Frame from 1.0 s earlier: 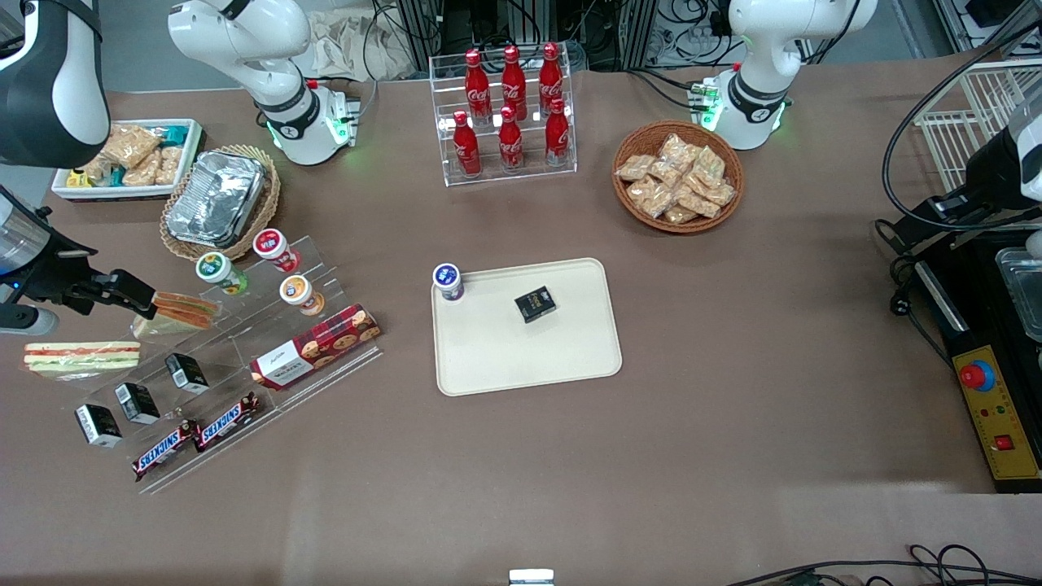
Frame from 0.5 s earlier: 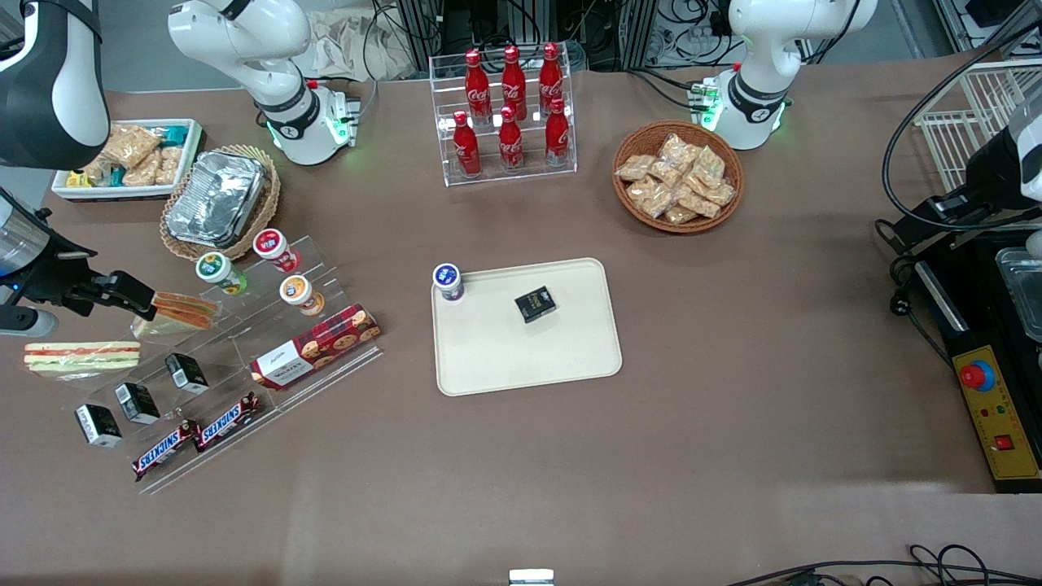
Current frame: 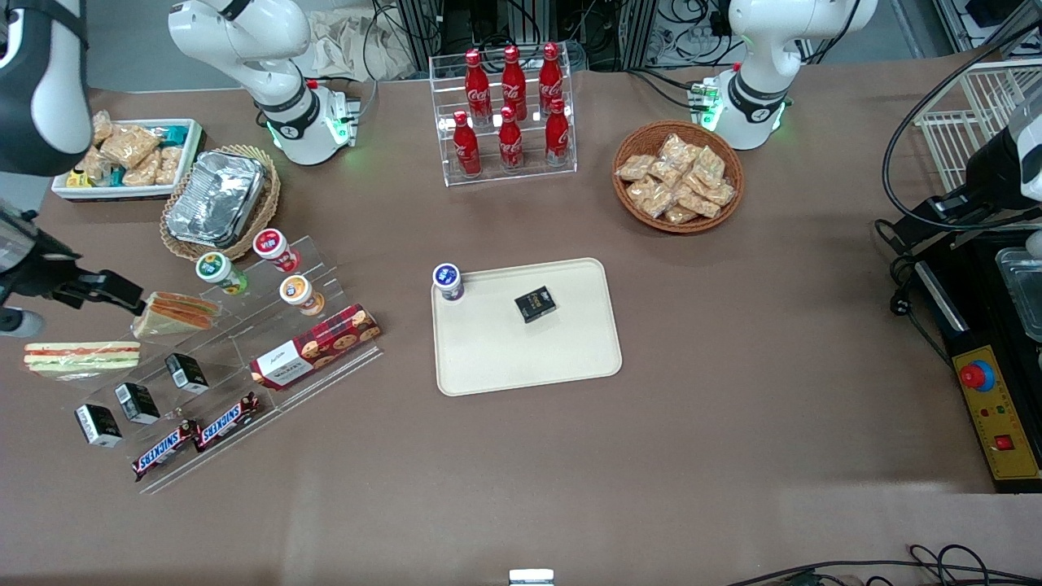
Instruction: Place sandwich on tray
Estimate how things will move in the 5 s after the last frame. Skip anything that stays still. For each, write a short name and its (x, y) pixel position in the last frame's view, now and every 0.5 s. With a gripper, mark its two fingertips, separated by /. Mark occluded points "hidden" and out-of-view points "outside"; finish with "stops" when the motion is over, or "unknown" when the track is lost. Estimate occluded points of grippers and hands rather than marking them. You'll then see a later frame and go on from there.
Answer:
wrapped triangular sandwich: (81, 358) (81, 358) (81, 358) (81, 358) (81, 358) (81, 358) (81, 358) (81, 358) (82, 357) (83, 355) (54, 346)
gripper: (83, 303)/(138, 310) (62, 298)/(113, 309) (61, 301)/(111, 312) (64, 298)/(114, 310) (72, 289)/(97, 328) (52, 305)/(61, 348) (64, 324)/(65, 369) (69, 329)/(70, 374) (63, 332)/(62, 376) (63, 338)/(63, 373) (28, 342)/(31, 358)

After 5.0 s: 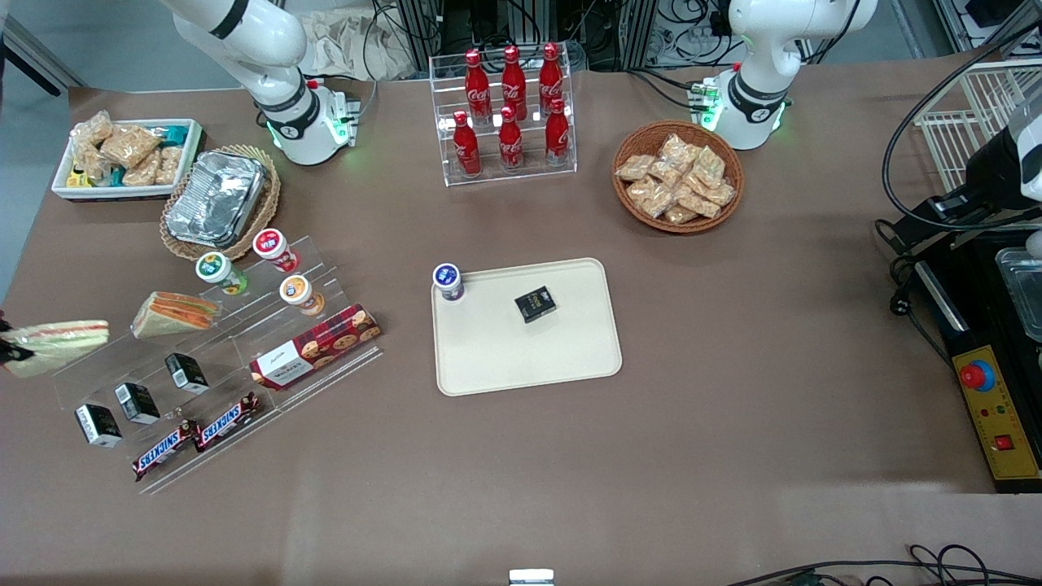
wrapped triangular sandwich: (52, 345) (40, 340) (107, 361) (289, 361) (434, 361) (503, 345) (519, 341) (512, 353) stops
gripper: (23, 340)/(27, 356) (1, 342)/(8, 349) (89, 363)/(100, 365) (283, 349)/(295, 344) (427, 352)/(435, 344) (503, 332)/(508, 325) (521, 340)/(525, 332) (486, 369)/(509, 337) (385, 338)/(435, 315) (239, 323)/(301, 314) (134, 293)/(198, 296)

